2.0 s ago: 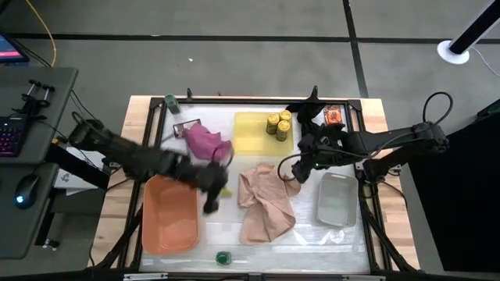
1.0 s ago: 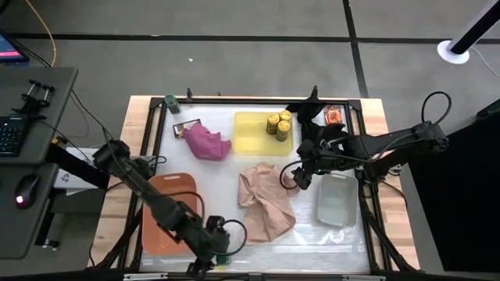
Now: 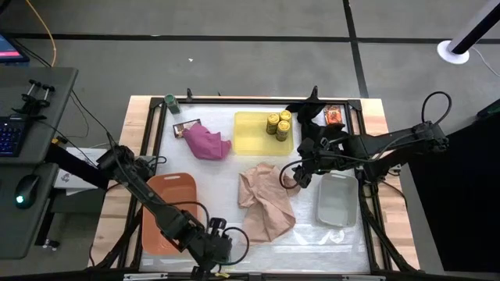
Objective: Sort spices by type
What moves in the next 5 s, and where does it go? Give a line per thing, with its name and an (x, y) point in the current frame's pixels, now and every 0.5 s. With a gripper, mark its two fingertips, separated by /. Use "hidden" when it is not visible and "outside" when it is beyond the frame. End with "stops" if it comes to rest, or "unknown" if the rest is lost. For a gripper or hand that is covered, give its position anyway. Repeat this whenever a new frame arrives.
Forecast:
robot's left gripper: (223, 257)/(223, 258) (226, 262)/(226, 262) (225, 264)/(225, 264) (227, 243)/(227, 243) (227, 219)/(227, 219) (225, 206)/(225, 209) (223, 191)/(229, 209) (223, 196)/(230, 214) (224, 200)/(228, 216) (224, 198)/(226, 207) (183, 190)/(187, 199)

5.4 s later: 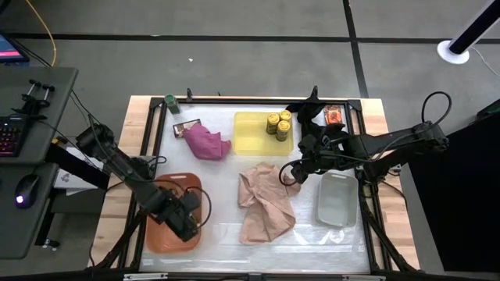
robot's left gripper: (188, 214)/(192, 221) (180, 211)/(182, 220) (189, 192)/(188, 201) (192, 190)/(192, 201) (192, 187)/(192, 204) (190, 181)/(193, 198) (208, 150)/(212, 164) (191, 107)/(204, 112) (165, 96)/(178, 93) (161, 96)/(174, 92) (161, 98)/(172, 92)
robot's right gripper: (291, 164)/(301, 153) (290, 162)/(301, 151) (290, 156)/(301, 146) (290, 157)/(301, 146) (290, 157)/(301, 146) (290, 159)/(301, 148) (283, 139)/(296, 136) (278, 122)/(288, 116) (274, 112)/(283, 108) stops

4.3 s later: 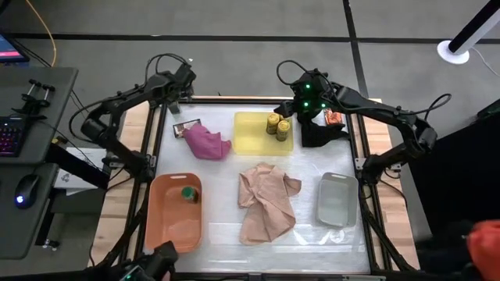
green-lidded spice jar: (172, 104) (172, 104) (172, 104) (172, 104) (176, 106) (187, 112) (199, 117) (192, 158) (176, 188) (173, 195) (176, 194)
robot's left gripper: (162, 95)/(175, 91) (161, 99)/(173, 94) (162, 100)/(173, 93) (165, 100)/(172, 95) (168, 100)/(175, 96) (166, 91)/(174, 89) (187, 100)/(195, 101) (197, 140)/(201, 146) (176, 187)/(175, 195) (173, 185)/(176, 194) (174, 188)/(179, 195)
robot's right gripper: (274, 111)/(283, 108) (274, 112)/(283, 109) (274, 113)/(283, 109) (274, 113)/(283, 109) (274, 113)/(283, 109) (274, 113)/(283, 109) (273, 116)/(281, 110) (266, 138)/(270, 132) (262, 166)/(267, 158) (265, 180)/(269, 170) (265, 181)/(269, 170)

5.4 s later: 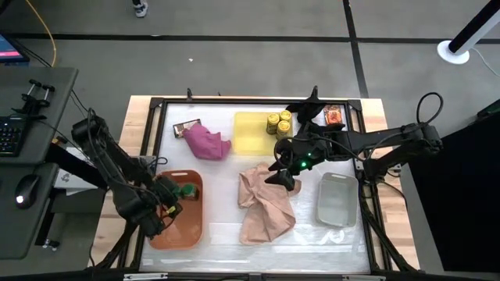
brown spice packet: (187, 129) (187, 129) (187, 129) (187, 129) (187, 129) (187, 129) (188, 122) (189, 116) (190, 109) (204, 104) (233, 121)
robot's left gripper: (174, 184)/(180, 191) (175, 184)/(181, 194) (173, 180)/(180, 192) (177, 128)/(188, 137) (176, 122)/(188, 125) (174, 120)/(187, 120) (169, 132)/(181, 127) (174, 128)/(183, 124) (180, 113)/(180, 113) (189, 100)/(189, 100) (235, 127)/(235, 127)
robot's right gripper: (265, 182)/(269, 171) (265, 182)/(269, 171) (266, 182)/(268, 170) (261, 168)/(266, 159) (261, 148)/(267, 138) (266, 134)/(271, 124) (268, 128)/(274, 119) (268, 128)/(274, 119) (268, 130)/(275, 121) (280, 130)/(286, 120) (265, 139)/(271, 134)

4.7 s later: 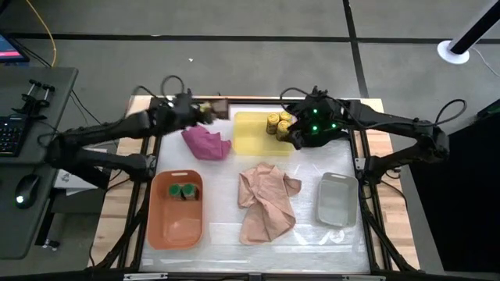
brown spice packet: (215, 109) (245, 129) (252, 129) (254, 127) (256, 127) (296, 149) (334, 189) (336, 201) (327, 210) (320, 212) (321, 210)
robot's left gripper: (209, 108)/(209, 108) (242, 130)/(242, 130) (247, 123)/(247, 123) (247, 121)/(247, 121) (250, 121)/(251, 122) (224, 112)/(227, 115) (217, 113)/(221, 116) (217, 120)/(221, 124) (216, 125)/(220, 129) stops
robot's right gripper: (280, 139)/(287, 130) (264, 134)/(272, 132) (258, 128)/(266, 128) (253, 129)/(261, 130) (257, 126)/(257, 126) (292, 136)/(293, 135) (343, 192)/(343, 192) (336, 204)/(336, 203) (328, 210)/(328, 210) (319, 214)/(319, 211) (321, 210)/(323, 204)

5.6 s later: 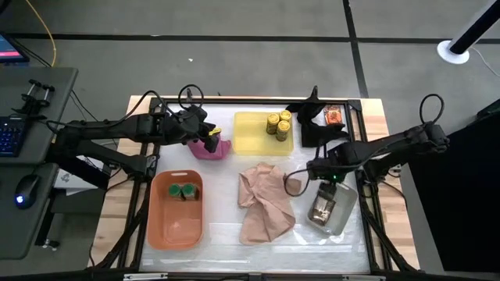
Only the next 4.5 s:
orange spice packet: (333, 116) (333, 116) (333, 116) (333, 116) (334, 117) (334, 112) (332, 99) (327, 130) (321, 189) (329, 214)
robot's right gripper: (326, 191)/(332, 179) (321, 125)/(334, 123) (327, 105)/(339, 106) (325, 112)/(336, 109) (327, 119)/(337, 116) (333, 118)/(334, 117) (331, 94)/(331, 94) (316, 115)/(317, 115) (318, 177)/(318, 177) (330, 207)/(331, 207)

